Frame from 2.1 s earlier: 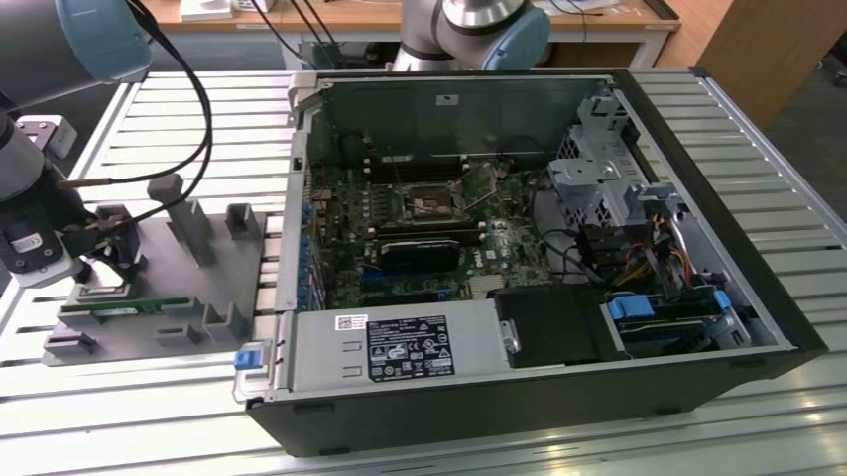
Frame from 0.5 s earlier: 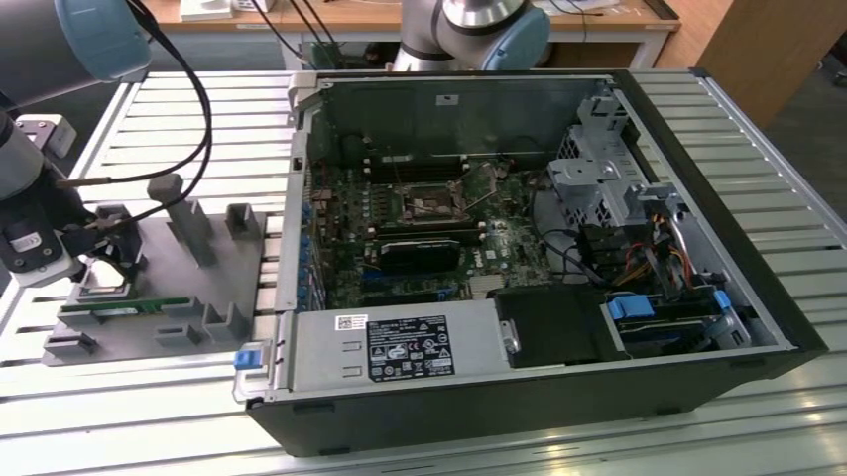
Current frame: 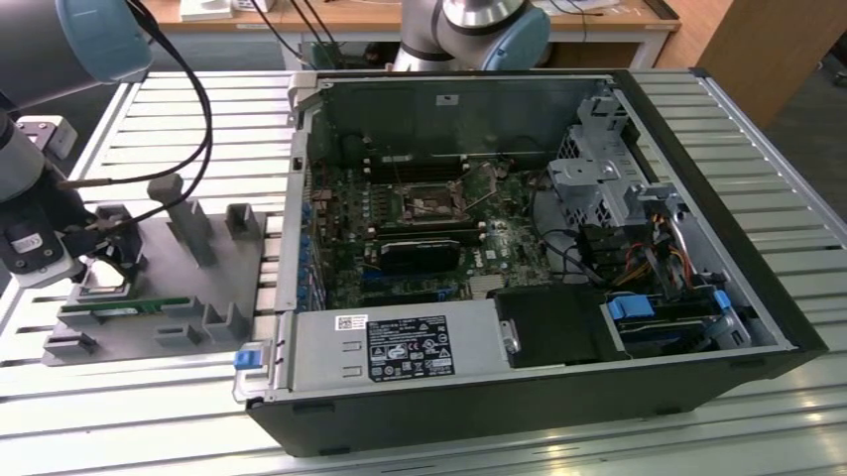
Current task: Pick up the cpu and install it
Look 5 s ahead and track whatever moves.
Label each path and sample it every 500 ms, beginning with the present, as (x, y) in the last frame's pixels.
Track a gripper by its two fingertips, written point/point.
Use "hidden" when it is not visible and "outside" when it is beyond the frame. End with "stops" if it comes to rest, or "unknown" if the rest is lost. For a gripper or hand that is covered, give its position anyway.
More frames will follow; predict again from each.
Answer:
silver square CPU: (103, 276) (103, 276) (103, 276) (102, 275) (97, 271) (93, 268) (91, 265) (89, 263) (87, 261) stops
gripper: (131, 285)/(85, 287) (132, 285)/(86, 288) (129, 286)/(90, 288) (128, 285)/(89, 287) (124, 280)/(84, 282) (122, 278)/(82, 280) (120, 277)/(80, 278) (118, 274)/(78, 276) stops

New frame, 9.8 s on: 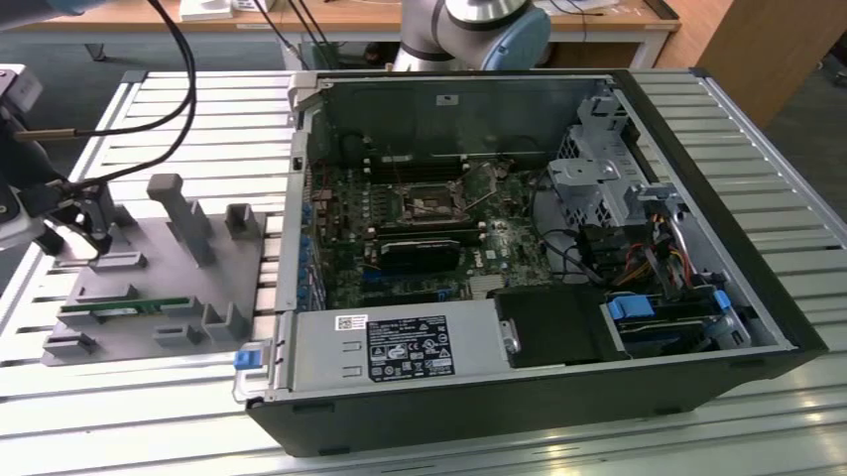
silver square CPU: (74, 247) (72, 246) (71, 244) (70, 243) (69, 242) (68, 240) (67, 239) (66, 238) (64, 236) stops
gripper: (105, 259)/(62, 261) (104, 258)/(61, 259) (102, 256)/(59, 258) (101, 255)/(58, 257) (100, 254)/(57, 255) (99, 252)/(55, 254) (98, 251)/(54, 253) (97, 250)/(53, 251) (95, 248)/(51, 250) stops

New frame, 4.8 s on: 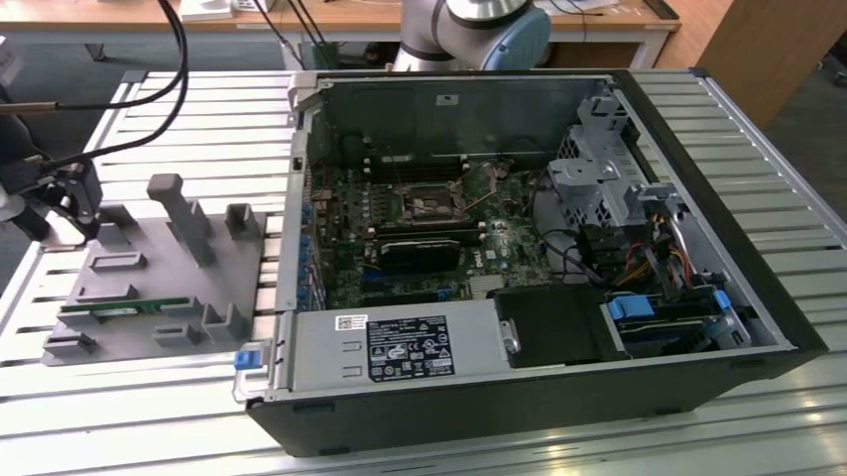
silver square CPU: (62, 233) (60, 231) (59, 229) (58, 228) (56, 227) (54, 225) (52, 223) (50, 220) (47, 217) (43, 213) (40, 210)
gripper: (93, 245)/(48, 247) (92, 243)/(47, 245) (91, 242)/(46, 244) (90, 241)/(45, 243) (88, 240)/(43, 241) (87, 238)/(41, 239) (85, 236)/(40, 238) (83, 234)/(37, 235) (81, 231)/(35, 233) (79, 228)/(32, 230) (76, 225)/(29, 226)

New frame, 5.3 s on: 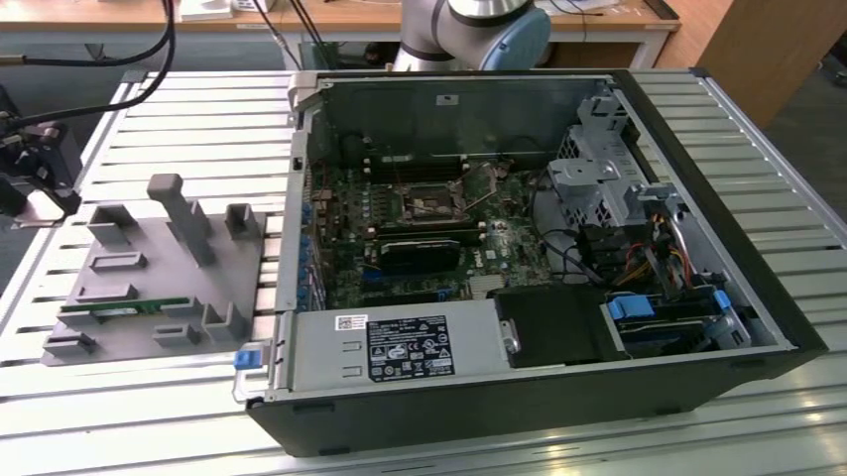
silver square CPU: (38, 208) (34, 202) (29, 197) (24, 192) (20, 186) (13, 178) (7, 170) (3, 161) (1, 153) (1, 145) (1, 140)
gripper: (73, 221)/(26, 223) (70, 216)/(21, 218) (66, 211)/(17, 213) (61, 206)/(12, 207) (57, 200)/(6, 201) (52, 194)/(1, 195) (46, 186)/outside (40, 178)/outside (35, 170)/outside (28, 161)/outside (20, 151)/outside

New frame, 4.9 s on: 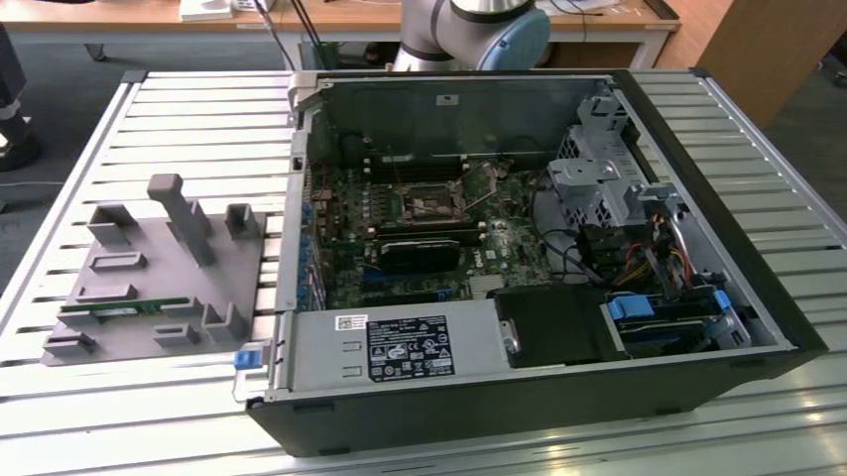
silver square CPU: (1, 140) hidden hidden (1, 126) (2, 122) (7, 122) (15, 122) (21, 122) (27, 122) (32, 121) (36, 120)
gripper: (21, 153)/outside (13, 143)/outside (11, 140)/outside (25, 139)/outside (34, 139)/outside (42, 139)/outside (52, 138)/outside (59, 138)/(3, 139) (65, 138)/(8, 138) (70, 138)/(14, 138) (74, 137)/(18, 138)

